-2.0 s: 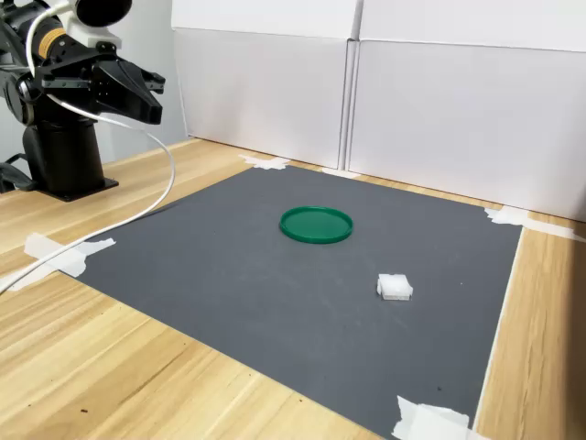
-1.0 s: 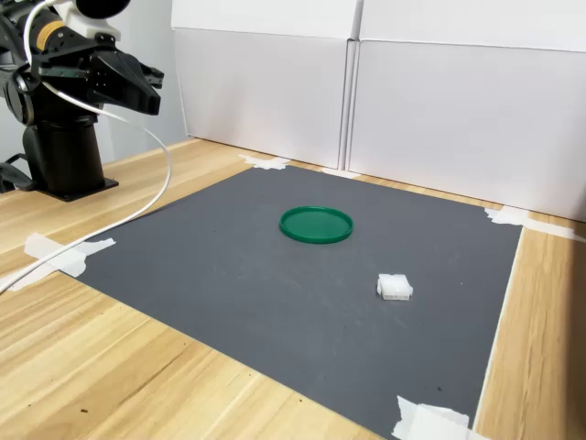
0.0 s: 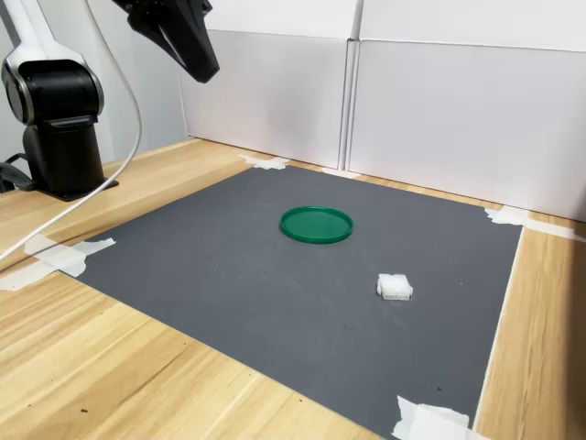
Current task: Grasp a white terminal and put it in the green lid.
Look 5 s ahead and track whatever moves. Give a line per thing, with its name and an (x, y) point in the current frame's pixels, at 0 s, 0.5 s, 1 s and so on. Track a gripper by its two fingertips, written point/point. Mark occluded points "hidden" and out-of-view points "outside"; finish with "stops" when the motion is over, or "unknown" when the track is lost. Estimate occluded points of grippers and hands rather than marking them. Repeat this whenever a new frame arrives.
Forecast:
black robot gripper: (210, 76)/(212, 74) (240, 83)/(240, 82) (293, 63)/(291, 62) (351, 85)/(349, 83) (405, 109)/(401, 107) (416, 142)/(396, 136) (431, 147)/(388, 135) (431, 173)/(386, 157) (426, 206)/(385, 185) (426, 246)/(386, 219) (420, 275)/(381, 243)

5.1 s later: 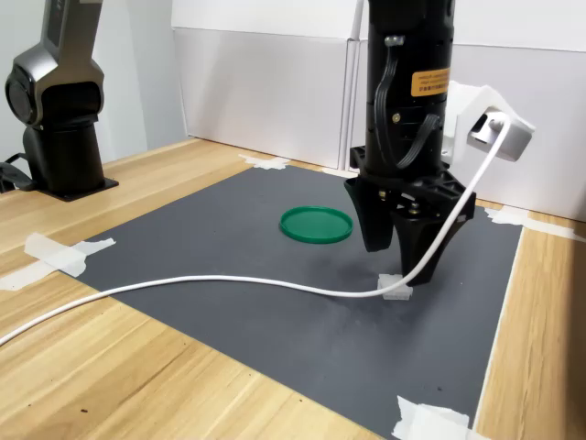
white terminal connector: (395, 287) (395, 287) (395, 287) (393, 285) (389, 181) (328, 158) (303, 182) (309, 202) (312, 211) (312, 217) (312, 217)
black robot gripper: (418, 281)/(379, 248) (415, 296)/(378, 261) (413, 304)/(379, 271) (403, 297)/(385, 279) (400, 189)/(382, 179) (338, 164)/(322, 156) (312, 188)/(297, 181) (318, 207)/(303, 200) (329, 207)/(311, 200) (349, 197)/(324, 190) outside

